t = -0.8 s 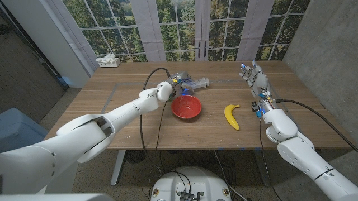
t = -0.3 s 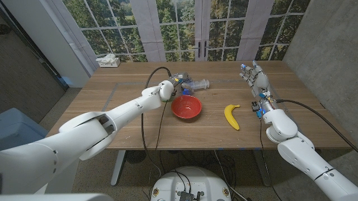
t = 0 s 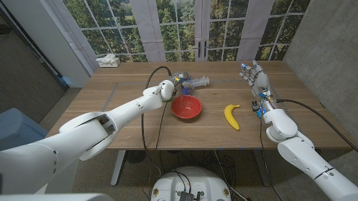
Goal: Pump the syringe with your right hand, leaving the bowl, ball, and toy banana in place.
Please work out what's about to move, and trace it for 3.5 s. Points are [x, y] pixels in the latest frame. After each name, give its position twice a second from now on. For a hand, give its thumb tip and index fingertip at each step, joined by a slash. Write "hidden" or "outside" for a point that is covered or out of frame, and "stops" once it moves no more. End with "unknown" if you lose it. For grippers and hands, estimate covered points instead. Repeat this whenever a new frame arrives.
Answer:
left robot hand: [190, 86]/[191, 78] [191, 84]/[192, 74] [194, 80]/[191, 68] [194, 75]/[189, 62] [195, 70]/[186, 57] [191, 67]/[184, 55] [187, 63]/[180, 53] [179, 58]/[175, 53]
right robot hand: [255, 61]/[243, 65] [253, 60]/[242, 64] [252, 59]/[241, 63] [250, 59]/[240, 63] [249, 59]/[239, 63] [248, 60]/[238, 65] stops

